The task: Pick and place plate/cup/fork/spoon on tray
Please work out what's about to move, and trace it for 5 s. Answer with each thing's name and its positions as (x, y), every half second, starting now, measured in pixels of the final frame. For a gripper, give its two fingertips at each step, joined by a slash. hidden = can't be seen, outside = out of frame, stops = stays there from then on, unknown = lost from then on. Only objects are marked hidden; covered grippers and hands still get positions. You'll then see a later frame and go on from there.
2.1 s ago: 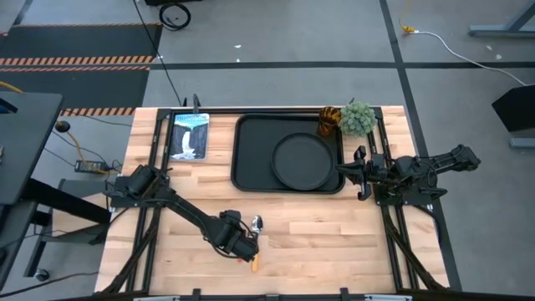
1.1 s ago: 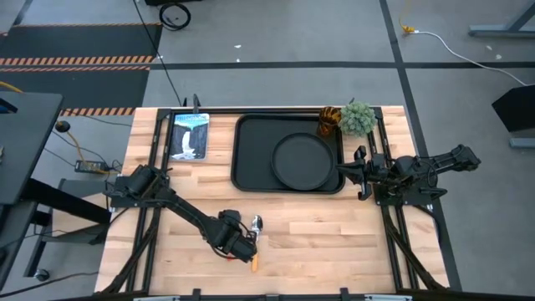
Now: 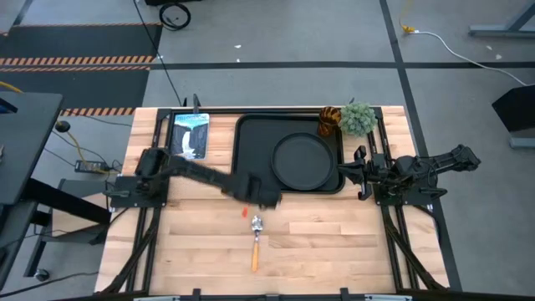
fork with red-orange handle: (248, 196) (253, 153) (250, 156) (247, 158) stops
left gripper: (250, 197)/(247, 196) (255, 154)/(252, 153) (256, 157)/(248, 156) (257, 160)/(245, 160) (259, 169)/(243, 168) (262, 199)/(244, 196) (265, 228)/(246, 224) (265, 245)/(246, 240) (259, 248)/(248, 245) (255, 247)/(250, 246) (256, 239)/(252, 238)

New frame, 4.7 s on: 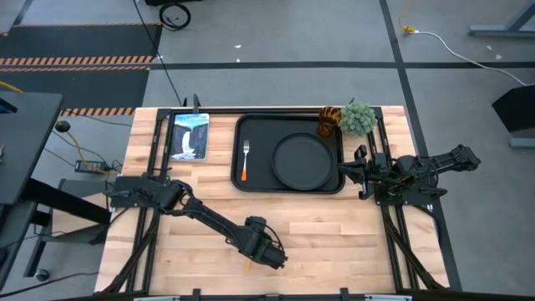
spoon with yellow-orange handle: (253, 244) (255, 232) (259, 182) (263, 166) stops
left gripper: (255, 247)/(251, 246) (257, 234)/(252, 232) (261, 185)/(257, 183) (265, 167)/(260, 166) (260, 167)/(256, 166) (263, 167)/(255, 166) (266, 167)/(252, 166) (268, 168)/(254, 166) (275, 171)/(260, 171) (285, 184)/(270, 187) (295, 179)/(290, 190)

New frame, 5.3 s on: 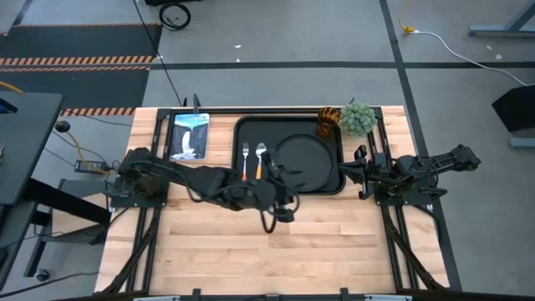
left gripper: (303, 171)/(306, 183) (287, 189)/(287, 201) (270, 207)/(268, 218) (255, 218)/(251, 229) (244, 213)/(241, 223) (232, 207)/(229, 217) (223, 202)/(221, 211) (218, 198)/(216, 206) (213, 193)/(211, 201) (211, 187)/(209, 195) (209, 181)/(207, 189)

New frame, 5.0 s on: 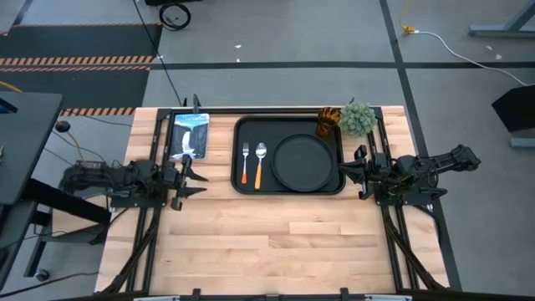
left gripper: (209, 181)/(207, 189) (209, 175)/(207, 184) (208, 170)/(207, 179) (208, 168)/(207, 176) (208, 168)/(207, 176) (208, 170)/(207, 178) stops

